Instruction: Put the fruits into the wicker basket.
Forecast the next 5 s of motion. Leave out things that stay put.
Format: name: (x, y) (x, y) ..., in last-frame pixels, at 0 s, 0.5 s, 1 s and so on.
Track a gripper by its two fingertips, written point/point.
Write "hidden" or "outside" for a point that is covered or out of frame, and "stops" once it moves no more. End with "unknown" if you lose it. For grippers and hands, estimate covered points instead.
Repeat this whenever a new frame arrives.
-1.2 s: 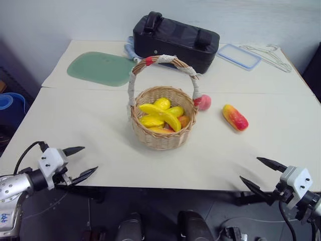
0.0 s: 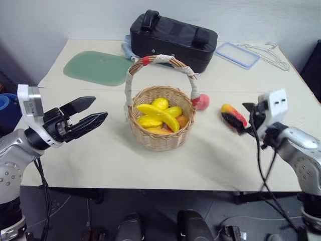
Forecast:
pink peach: (200, 101) (200, 101) (199, 101) (203, 101) (199, 110) (165, 117) (162, 121) (160, 120) stops
red and yellow mango: (233, 116) (233, 116) (233, 116) (233, 116) (233, 116) (233, 116) (233, 116) (233, 116) (233, 116) (230, 114) (194, 110)
left gripper: (96, 98)/(108, 113) (109, 96)/(121, 111) (114, 94)/(126, 109) (115, 98)/(127, 114) (119, 111)/(128, 131) (119, 119)/(126, 139) (123, 120)/(129, 140) (130, 118)/(137, 140) (138, 119)/(143, 143) (137, 119)/(143, 143) (125, 122)/(133, 145)
right gripper: (221, 113)/(242, 103) (206, 92)/(226, 90) (188, 95)/(205, 91) (195, 102)/(208, 96) (188, 115)/(203, 103) (157, 120)/(171, 101) (195, 133)/(213, 115) (261, 154)/(286, 143) (237, 112)/(256, 100) (223, 119)/(238, 109) (191, 122)/(204, 109)

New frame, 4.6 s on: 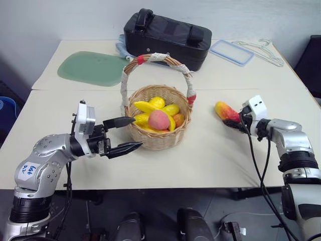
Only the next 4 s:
pink peach: (160, 120) (160, 120) (160, 120) (160, 120) (164, 121) (174, 122) (236, 101) (257, 110) (257, 110)
red and yellow mango: (229, 114) (186, 109) (154, 114) (142, 119) (145, 118) (155, 113) (224, 85) (249, 94) (249, 94)
wicker basket: (160, 110) (160, 110) (160, 110) (160, 110) (165, 110) (177, 110) (247, 93) (265, 105) (265, 105)
yellow banana: (160, 111) (160, 111) (160, 111) (160, 111) (164, 112) (176, 113) (243, 92) (265, 104) (265, 104)
yellow lemon: (159, 104) (159, 104) (159, 104) (159, 104) (163, 105) (176, 107) (251, 92) (272, 106) (272, 106)
yellow-green fruit: (171, 111) (171, 111) (171, 111) (171, 111) (176, 113) (189, 117) (258, 107) (276, 119) (276, 119)
oval yellow fruit: (148, 121) (148, 121) (148, 121) (148, 121) (152, 120) (163, 119) (228, 95) (249, 104) (249, 104)
small orange fruit: (179, 121) (179, 121) (179, 121) (179, 121) (183, 123) (195, 127) (255, 117) (271, 127) (271, 127)
orange-yellow mango: (157, 132) (157, 132) (157, 132) (157, 132) (160, 132) (168, 133) (229, 110) (249, 117) (249, 117)
left gripper: (136, 119)/(143, 143) (122, 123)/(130, 146) (118, 124)/(127, 146) (118, 123)/(128, 145) (122, 122)/(131, 144) (128, 122)/(137, 143) (134, 117)/(141, 139) (140, 115)/(145, 137) (135, 115)/(142, 138)
right gripper: (223, 121)/(237, 111) (183, 122)/(196, 108) (156, 124)/(169, 106) (179, 119)/(189, 98) (195, 107)/(202, 90) (204, 108)/(207, 100) (271, 99)/(276, 95) (285, 111)/(294, 108) (294, 127)/(320, 116)

